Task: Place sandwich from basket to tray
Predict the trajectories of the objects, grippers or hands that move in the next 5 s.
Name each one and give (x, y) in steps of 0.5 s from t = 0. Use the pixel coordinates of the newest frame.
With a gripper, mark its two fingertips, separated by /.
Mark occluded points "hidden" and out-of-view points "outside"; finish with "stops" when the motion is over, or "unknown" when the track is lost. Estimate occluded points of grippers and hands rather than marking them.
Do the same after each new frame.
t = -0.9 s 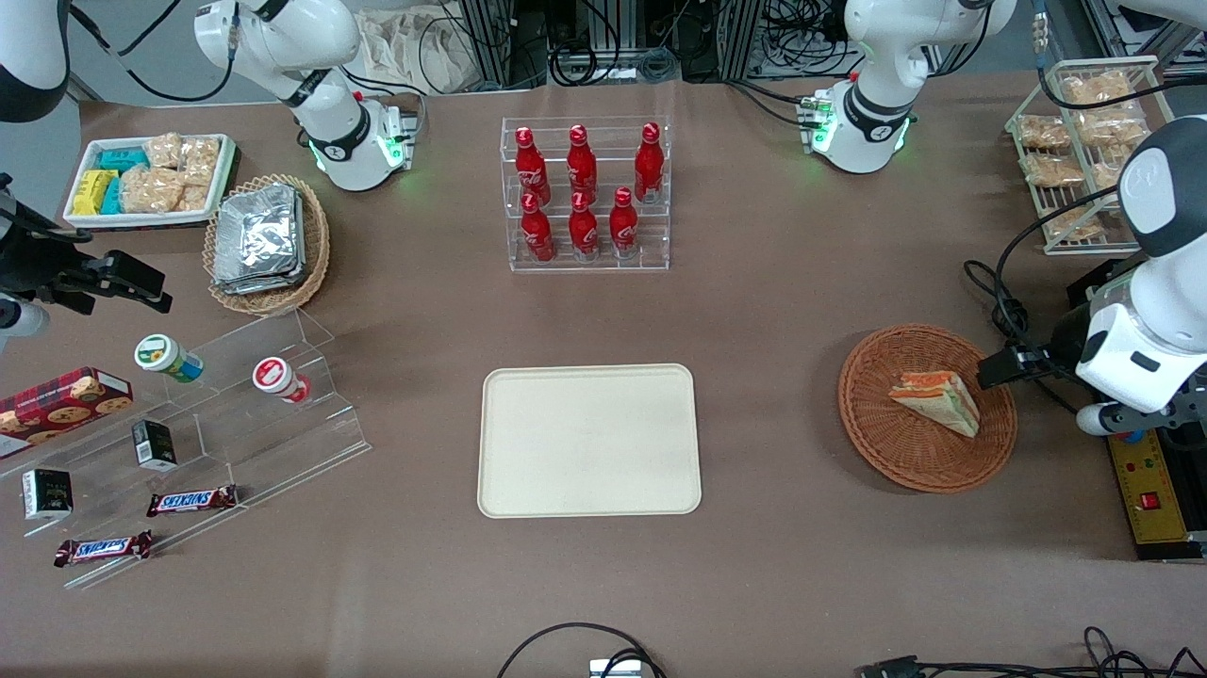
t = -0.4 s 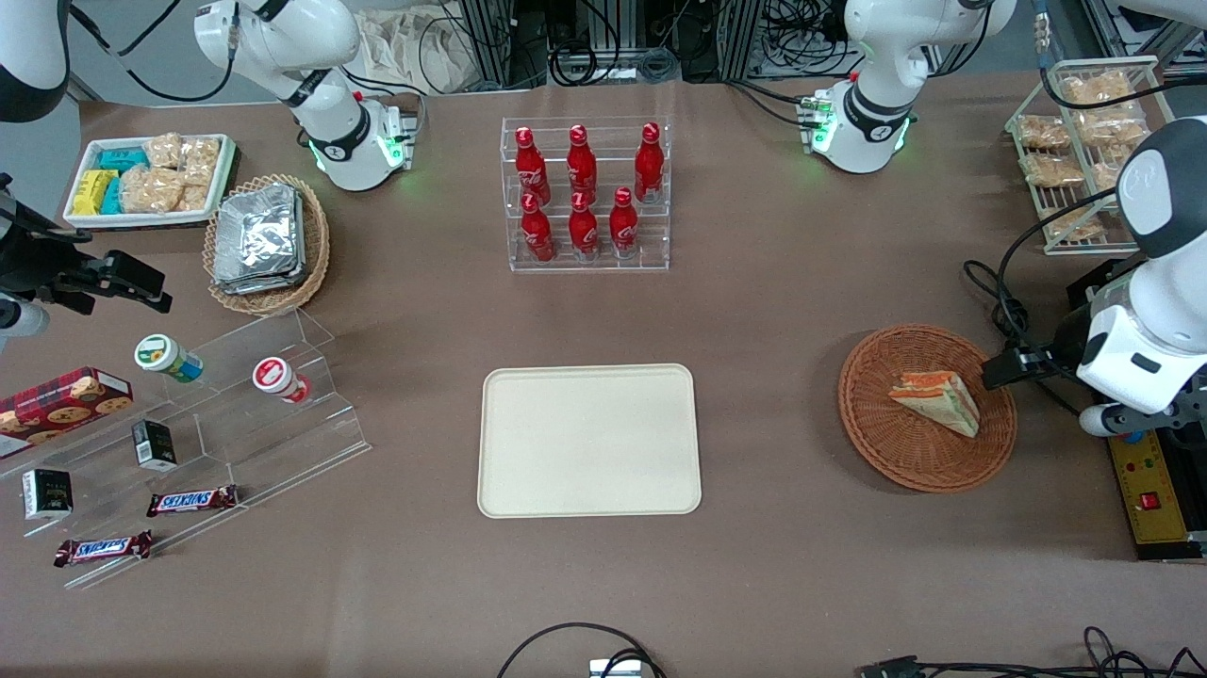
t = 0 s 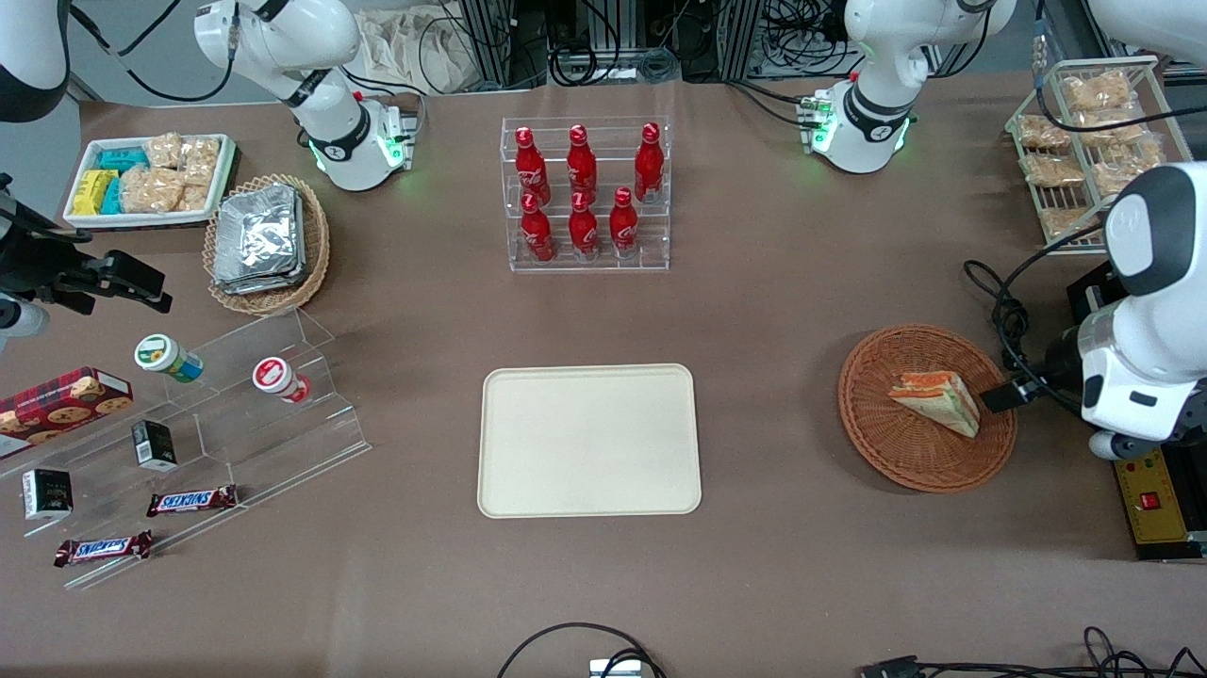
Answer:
triangular sandwich: (939, 399) (939, 399) (939, 399) (939, 399) (939, 399) (937, 400) (934, 397) (954, 399) (879, 397) hidden hidden
gripper: (987, 399)/(1045, 370) (987, 424)/(1024, 385) (963, 416)/(983, 368) (945, 402)/(966, 356) (936, 404)/(956, 361) (941, 421)/(957, 389) (941, 404)/(945, 397) (963, 406)/(967, 399) (881, 401)/(889, 396) (694, 395)/(702, 393) (667, 412)/(675, 411)

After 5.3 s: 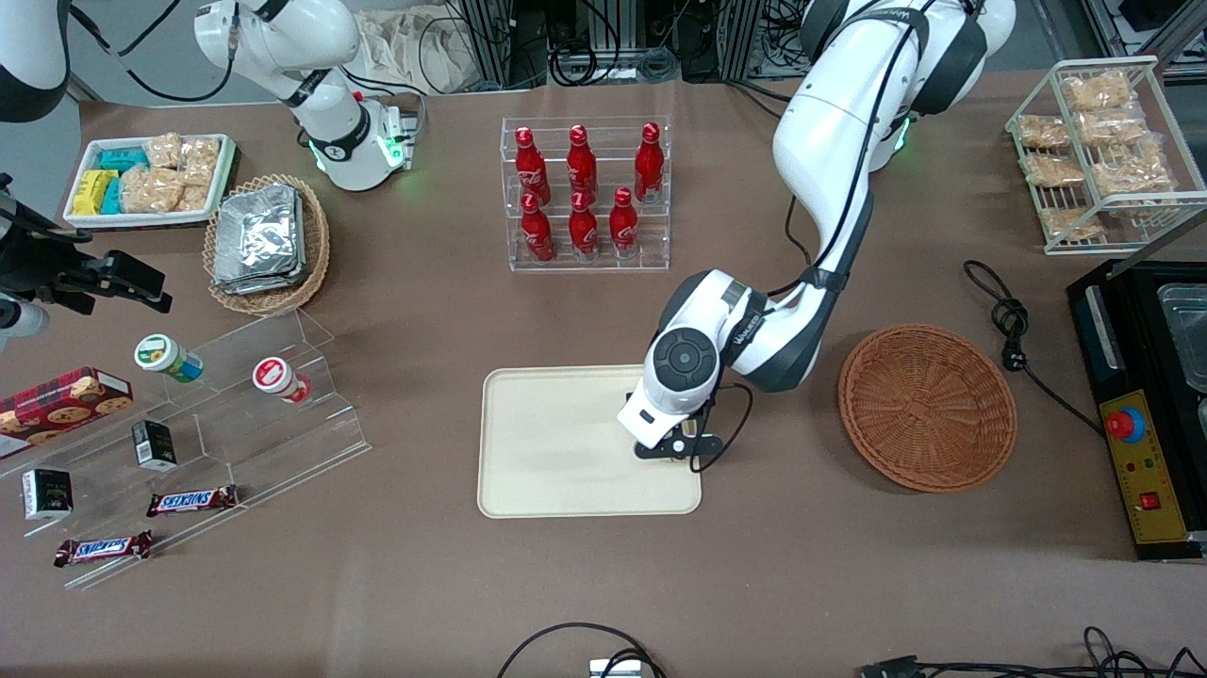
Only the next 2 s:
gripper: (660, 410)/(675, 409) (641, 408)/(693, 405) (668, 364)/(724, 360) (735, 332)/(796, 327) (918, 331)/(984, 317)

